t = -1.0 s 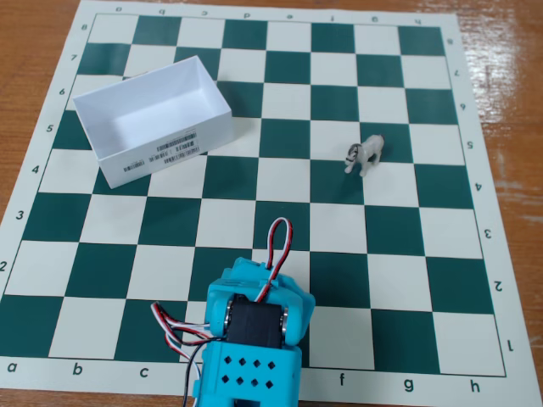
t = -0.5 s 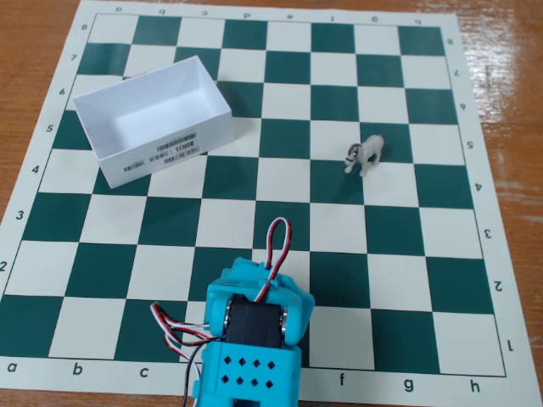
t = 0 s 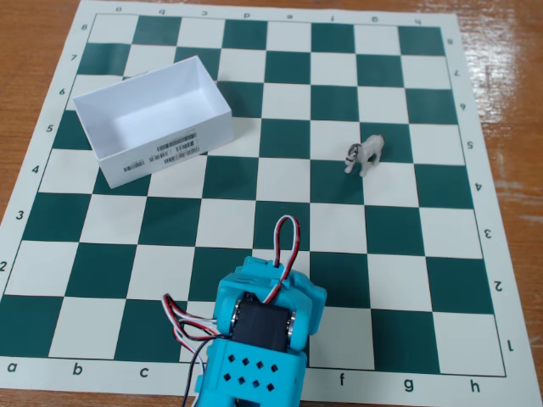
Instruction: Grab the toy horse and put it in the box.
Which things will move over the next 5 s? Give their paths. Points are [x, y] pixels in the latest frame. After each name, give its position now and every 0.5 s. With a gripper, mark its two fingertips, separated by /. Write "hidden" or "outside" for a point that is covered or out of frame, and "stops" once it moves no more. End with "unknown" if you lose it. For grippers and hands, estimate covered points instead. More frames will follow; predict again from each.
white toy horse: [365, 153] [365, 153] [365, 153] hidden hidden hidden hidden hidden hidden hidden [203, 114]
gripper: outside [283, 342]/[299, 304] [327, 247]/[345, 206] [339, 239]/[362, 201] [337, 242]/[360, 207] [325, 263]/[349, 236] [329, 254]/[352, 231] [326, 261]/[349, 241] [327, 260]/[330, 257] [282, 249]/[285, 243] [197, 177]/[196, 170]

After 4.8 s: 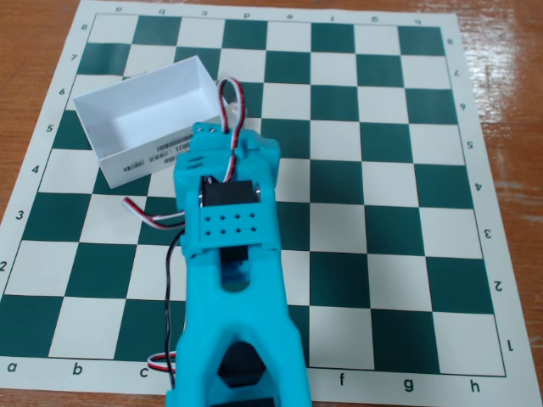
white toy horse: [230, 127] [162, 93] [151, 118] [140, 142] [137, 147] stops
gripper: [232, 223]/[233, 216] [166, 124]/[165, 117] [154, 84]/[153, 77] [153, 88]/[146, 57] [196, 101]/[193, 54] [254, 225]/[260, 176] [253, 381]/[264, 330] outside stops

